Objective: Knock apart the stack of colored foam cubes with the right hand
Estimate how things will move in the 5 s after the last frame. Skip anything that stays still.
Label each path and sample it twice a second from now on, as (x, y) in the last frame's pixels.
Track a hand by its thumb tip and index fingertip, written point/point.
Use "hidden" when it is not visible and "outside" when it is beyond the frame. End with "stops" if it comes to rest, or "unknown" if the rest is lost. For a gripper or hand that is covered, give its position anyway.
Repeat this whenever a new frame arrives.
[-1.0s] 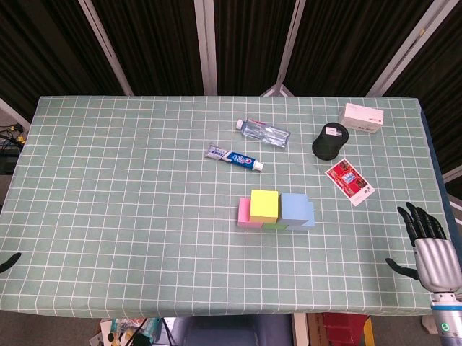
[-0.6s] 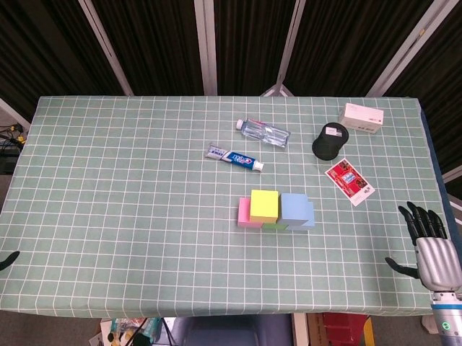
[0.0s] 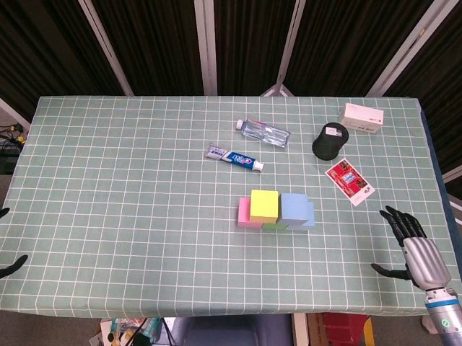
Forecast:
blue foam cube: (293, 209) (293, 209) (293, 209) (293, 209) (291, 208) (291, 192) (305, 161) (308, 154) stops
blue foam cube: (300, 216) (300, 216) (300, 216) (300, 216) (299, 217) (309, 208) (337, 196) (345, 212) (343, 212) (337, 219) (338, 220)
right hand: (373, 265)/(380, 211) (349, 252)/(364, 200) (311, 243)/(318, 192) (299, 237)/(304, 190) (297, 229)/(301, 195) (306, 218)/(313, 191) (333, 206)/(344, 180) (342, 225)/(351, 195) (333, 238)/(340, 194) (315, 236)/(323, 187) (291, 237)/(301, 189)

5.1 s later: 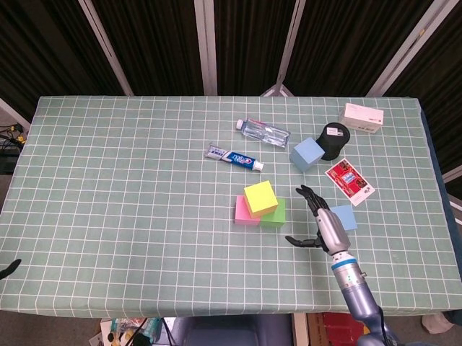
yellow foam cube: (261, 199) (261, 199) (261, 199) (261, 199) (253, 194) (227, 204) (203, 226) (191, 223) stops
green foam cube: (273, 212) (273, 212) (273, 212) (273, 212) (272, 207) (279, 196) (298, 186) (301, 185) (302, 193) stops
right hand: (286, 237)/(297, 190) (276, 233)/(286, 188) (273, 228)/(282, 184) (268, 227)/(278, 184) (265, 219)/(274, 187) (272, 208)/(281, 178) (291, 197)/(303, 168) (295, 194)/(307, 164) (307, 198)/(323, 153) (337, 212)/(355, 163) (354, 239)/(366, 189)

